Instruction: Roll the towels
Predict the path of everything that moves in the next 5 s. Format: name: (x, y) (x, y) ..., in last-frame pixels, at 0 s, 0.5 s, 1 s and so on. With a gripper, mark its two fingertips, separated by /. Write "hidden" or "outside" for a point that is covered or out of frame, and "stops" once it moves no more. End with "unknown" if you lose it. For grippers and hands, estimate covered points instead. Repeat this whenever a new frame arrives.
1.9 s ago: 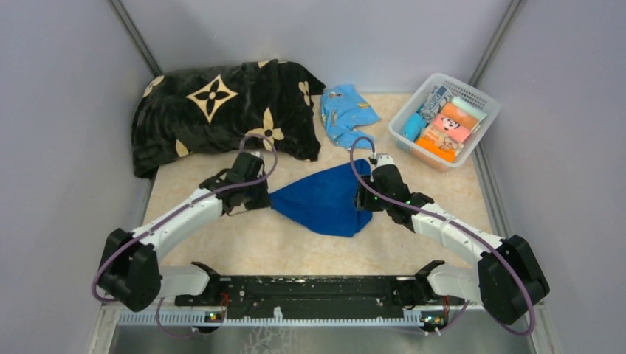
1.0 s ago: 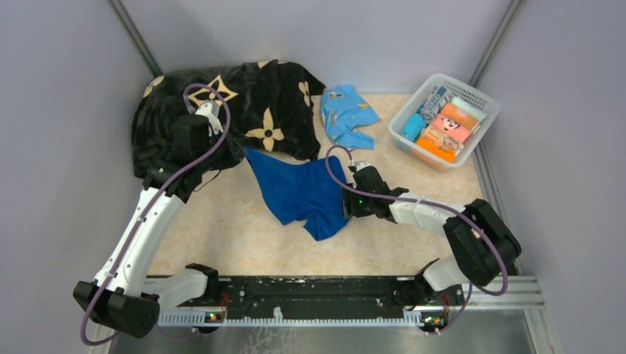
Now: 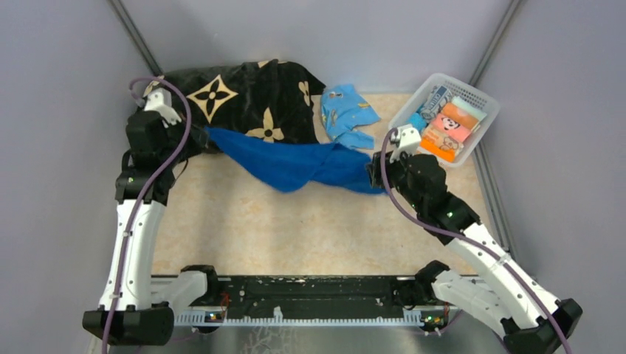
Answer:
dark blue towel: (292, 162) (291, 201) (291, 201) (295, 201) (312, 200) (323, 199) (324, 199) (324, 199) (322, 200) (319, 202) (316, 205)
robot's left gripper: (206, 132)/(206, 132) (207, 165)/(219, 160) (216, 187)/(236, 179) (239, 212)/(260, 206) (247, 222)/(266, 219) (273, 221)/(282, 222) (274, 227)/(281, 229) (276, 230)/(280, 231) (262, 188)/(262, 188) (188, 134)/(188, 134) (181, 149)/(181, 149)
robot's right gripper: (367, 163)/(382, 158) (346, 192)/(363, 186) (363, 202)/(377, 200) (363, 198)/(372, 198) (381, 193)/(382, 193) (392, 187)/(392, 187) (390, 185)/(391, 185) (389, 186)/(390, 186) (395, 171)/(395, 171) (430, 134)/(430, 134) (434, 150)/(435, 150)

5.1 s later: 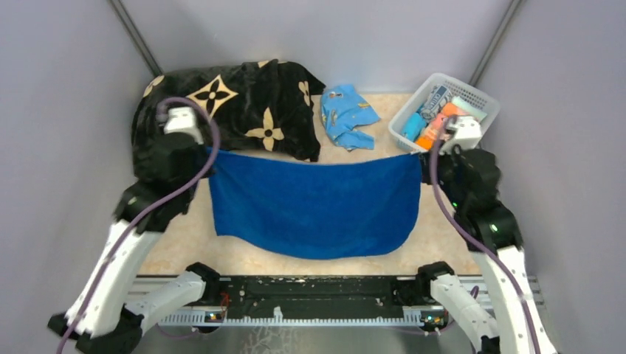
dark blue towel: (315, 205) (321, 198) (318, 185) (309, 158) (305, 165) (307, 198) (310, 192) (312, 187) (310, 193) (309, 198) (309, 199)
robot's left gripper: (204, 153)/(204, 153) (236, 148)/(236, 148) (234, 142)/(234, 142) (209, 124)/(209, 124) (160, 132)/(160, 132) (217, 143)/(217, 143) (224, 143)/(224, 143) (222, 147)/(222, 147) (220, 159)/(220, 159) (218, 173)/(218, 173) (217, 177)/(217, 177)
robot's right gripper: (421, 153)/(422, 153) (406, 157)/(406, 157) (407, 146)/(407, 146) (411, 131)/(412, 131) (407, 152)/(408, 152) (397, 156)/(397, 156) (401, 149)/(401, 149) (400, 156)/(400, 156) (398, 176)/(399, 176) (398, 184)/(399, 184) (400, 190)/(400, 190)

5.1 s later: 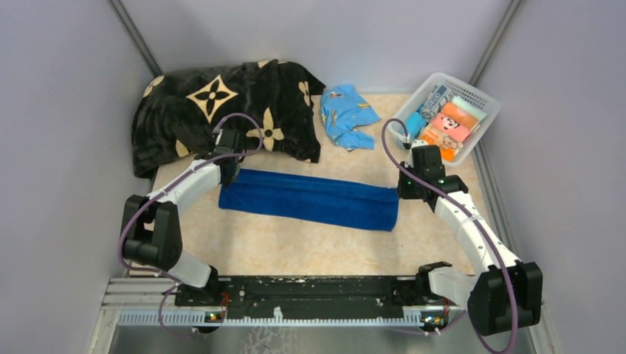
robot's left gripper: (217, 179)/(217, 179) (208, 183)/(216, 183) (204, 180)/(228, 172) (221, 204)/(240, 189) (228, 199)/(243, 183) (235, 178)/(245, 169) (238, 177)/(244, 172) (241, 176)/(243, 174) (240, 176)/(240, 176) (230, 203)/(230, 203) (226, 209)/(226, 209)
robot's right gripper: (400, 191)/(400, 191) (399, 194)/(405, 193) (392, 181)/(411, 180) (379, 187)/(396, 190) (374, 168)/(392, 171) (377, 165)/(396, 168) (374, 183)/(392, 185) (373, 183)/(392, 185) (372, 185)/(390, 187) (377, 205)/(396, 210) (396, 215)/(407, 223)

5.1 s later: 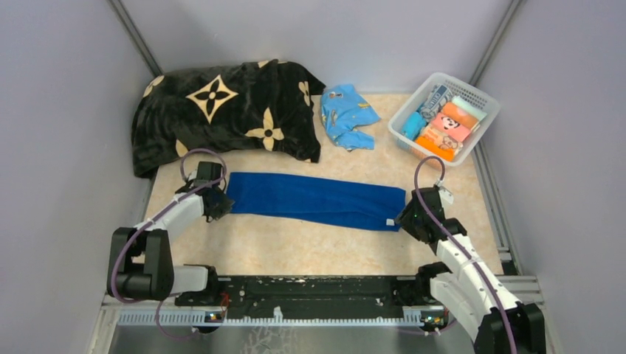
robot's left gripper: (227, 210)/(227, 210) (227, 202)/(227, 202) (226, 198)/(226, 198) (223, 194)/(223, 194) (218, 184)/(218, 184) (224, 201)/(224, 201) (224, 164)/(224, 164) (228, 142)/(228, 142) (235, 148)/(235, 148) (245, 186)/(245, 185) (226, 204)/(230, 200)
robot's right gripper: (398, 219)/(408, 226) (400, 220)/(407, 226) (401, 215)/(406, 220) (404, 215)/(405, 216) (406, 207)/(406, 207) (402, 228)/(402, 228) (405, 202)/(405, 202) (415, 170)/(415, 171) (410, 158)/(410, 159) (403, 174)/(403, 174) (402, 183)/(402, 183)

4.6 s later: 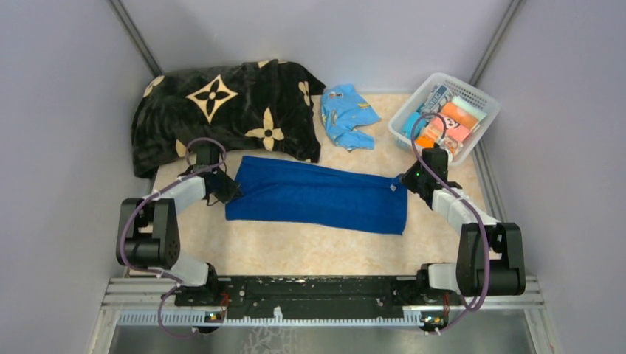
robot's left gripper: (240, 195)/(241, 194) (224, 194)/(230, 187) (232, 179)/(238, 172) (234, 172)/(238, 167) (236, 167)/(239, 162) (237, 165)/(239, 162) (236, 160)/(236, 160) (226, 141)/(226, 141) (224, 138)/(224, 138) (218, 164)/(218, 164) (216, 195)/(216, 195)
robot's right gripper: (402, 178)/(402, 179) (402, 182)/(402, 182) (399, 182)/(399, 182) (397, 183)/(398, 183) (396, 184)/(397, 184) (396, 184)/(396, 184) (400, 180)/(400, 180) (407, 157)/(407, 157) (403, 152)/(403, 152) (404, 177)/(404, 177) (402, 205)/(403, 206)

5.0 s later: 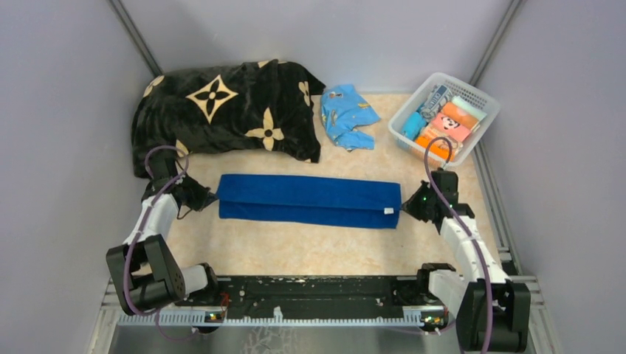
robot's left gripper: (217, 196)/(217, 196) (221, 207)/(221, 207) (220, 207)/(220, 207) (222, 219)/(222, 219) (215, 207)/(215, 207) (220, 221)/(220, 221) (214, 223)/(219, 214) (228, 192)/(238, 183) (237, 198)/(246, 189) (234, 200)/(246, 188) (239, 208)/(251, 197)
robot's right gripper: (403, 207)/(403, 207) (407, 217)/(407, 217) (410, 218)/(410, 218) (410, 223)/(410, 223) (411, 215)/(411, 215) (409, 225)/(410, 226) (403, 216)/(415, 228) (386, 187)/(398, 195) (384, 182)/(395, 190) (387, 175)/(399, 182) (384, 203)/(397, 211)

